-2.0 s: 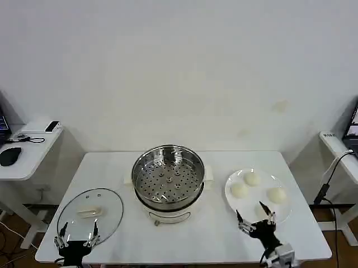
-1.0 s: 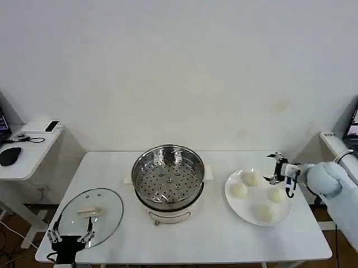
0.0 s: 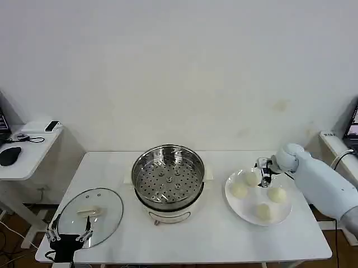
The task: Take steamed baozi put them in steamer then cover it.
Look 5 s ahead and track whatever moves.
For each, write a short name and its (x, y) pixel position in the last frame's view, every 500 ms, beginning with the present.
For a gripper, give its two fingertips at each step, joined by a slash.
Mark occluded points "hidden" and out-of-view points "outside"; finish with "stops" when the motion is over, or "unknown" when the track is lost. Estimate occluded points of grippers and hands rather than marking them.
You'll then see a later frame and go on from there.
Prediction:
white baozi: (252, 179) (251, 178) (250, 178) (252, 167) (230, 136) (186, 138) (170, 154) (170, 159) (168, 160) stops
robot's left gripper: (64, 212)/(89, 214) (63, 214)/(89, 215) (63, 214)/(89, 215) (65, 212)/(91, 213) (64, 210)/(90, 211) (61, 210)/(87, 211) (59, 210)/(86, 211) (60, 209)/(87, 210) (59, 210)/(86, 211) (60, 206)/(86, 207) (57, 196)/(84, 197)
robot's right gripper: (256, 186)/(253, 170) (252, 186)/(250, 172) (251, 185)/(250, 174) (252, 175)/(250, 163) (228, 144)/(226, 131) (187, 148)/(180, 135) (174, 162)/(163, 153) (175, 166)/(164, 160) (176, 165)/(160, 159) (182, 155)/(167, 145) (228, 164)/(218, 147)

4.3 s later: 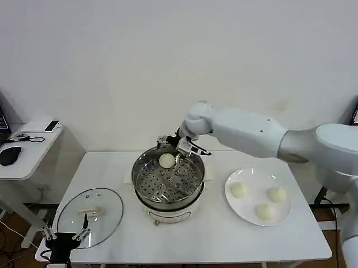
white baozi: (239, 190) (239, 190) (239, 190) (239, 190) (238, 190) (237, 190) (240, 178) (237, 152) (199, 148) (171, 161) (152, 171)
robot's left gripper: (60, 210)/(87, 211) (54, 200)/(81, 201) (59, 194)/(86, 197) (58, 197)/(85, 200) (57, 199)/(84, 202) (56, 200)/(83, 202) (57, 198)/(83, 201) (58, 197)/(85, 200) (56, 195)/(84, 197) (53, 194)/(81, 196) (53, 195)/(81, 197)
robot's right gripper: (175, 161)/(159, 154) (208, 155)/(196, 140) (243, 181)/(236, 163) (247, 196)/(242, 179) (240, 200)/(236, 184) (237, 199)/(234, 186) (241, 193)/(238, 180) (237, 162)/(235, 148) (199, 155)/(196, 140) (165, 175)/(162, 160) (149, 181)/(148, 166)

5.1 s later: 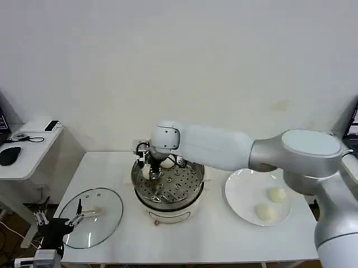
white baozi: (266, 212) (266, 212) (266, 212) (266, 212) (266, 212) (266, 212) (266, 212) (266, 211) (266, 207) (256, 181) (223, 152)
robot's left gripper: (53, 195)/(81, 197) (54, 194)/(82, 197) (60, 192)/(87, 194) (64, 191)/(90, 194) (71, 191)/(96, 195) (72, 195)/(97, 199) (70, 198)/(94, 201) (69, 198)/(94, 201) (68, 197)/(93, 201) (68, 195)/(93, 199) (66, 194)/(91, 197)
robot's right gripper: (147, 181)/(146, 167) (145, 184)/(144, 166) (159, 174)/(156, 156) (207, 172)/(202, 153) (249, 191)/(243, 172) (268, 214)/(261, 195) (270, 220)/(264, 202) (267, 221)/(262, 205) (266, 219)/(262, 205) (258, 193)/(256, 179) (227, 153)/(224, 139)

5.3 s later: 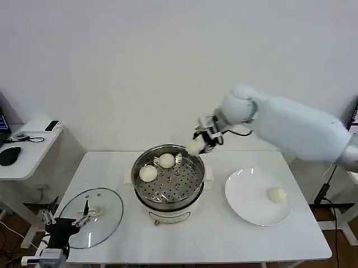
white baozi: (195, 146) (171, 173) (164, 188) (165, 192) stops
white baozi: (277, 194) (277, 194) (277, 194) (277, 194) (277, 194) (277, 194) (277, 194) (277, 194) (277, 194) (269, 180) (261, 166)
robot's left gripper: (62, 195)/(88, 198) (55, 196)/(82, 199) (53, 196)/(80, 199) (54, 196)/(81, 198) (60, 192)/(86, 195) (71, 190)/(96, 194) (74, 192)/(99, 196) (71, 194)/(96, 198) stops
robot's right gripper: (199, 155)/(193, 141) (173, 182)/(163, 171) (170, 197)/(157, 188) (172, 194)/(156, 183) (186, 171)/(174, 156) (239, 175)/(231, 158) (271, 191)/(265, 173) (282, 199)/(277, 182) (279, 202)/(275, 187) (278, 203)/(275, 190) (272, 188)/(269, 176)

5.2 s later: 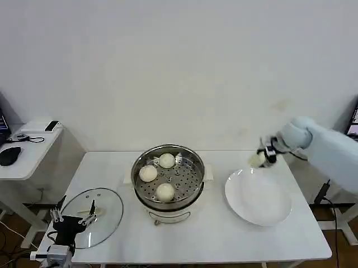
white baozi: (257, 160) (214, 140) (181, 154) (180, 161) (180, 168) (180, 171) stops
robot's left gripper: (70, 194)/(95, 198) (69, 194)/(94, 197) (65, 193)/(91, 197) (65, 193)/(90, 197) (65, 194)/(90, 197) (65, 193)/(90, 197) (64, 192)/(90, 195) (59, 190)/(84, 195) (63, 195)/(78, 205) (76, 200)/(82, 212) (89, 200)/(92, 212)
robot's right gripper: (260, 172)/(257, 159) (217, 149)/(216, 135) (182, 161)/(182, 147) (178, 174)/(178, 160) (179, 181)/(179, 163) (177, 174)/(178, 157) (168, 154)/(174, 136) (189, 140)/(205, 126) (250, 160)/(272, 154) (273, 179)/(297, 177) (283, 188)/(308, 186)

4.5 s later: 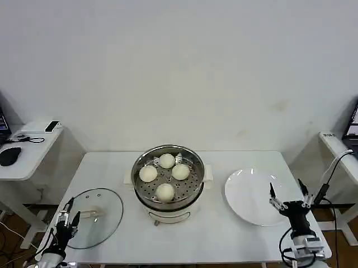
glass lid with cream handle: (90, 218) (90, 218) (90, 218) (90, 217) (86, 215) (78, 204) (71, 185) (93, 172) (136, 163) (156, 169) (168, 173)
robot's left gripper: (76, 200)/(82, 212) (89, 200)/(92, 212) (89, 199)/(92, 211) (90, 200)/(90, 200) (90, 200)/(90, 200) (83, 191)/(83, 191) (65, 168)/(65, 168) (91, 154)/(91, 154) (134, 146)/(134, 146) (163, 149)/(163, 149) (171, 155)/(171, 155)
robot's right gripper: (273, 179)/(297, 177) (283, 188)/(308, 186) (286, 192)/(312, 191) (286, 195)/(312, 193) (286, 194)/(312, 192) (285, 194)/(310, 192) (281, 196)/(306, 193) (276, 198)/(301, 195) (267, 201)/(291, 198) (262, 203)/(285, 199) (259, 202)/(282, 199)

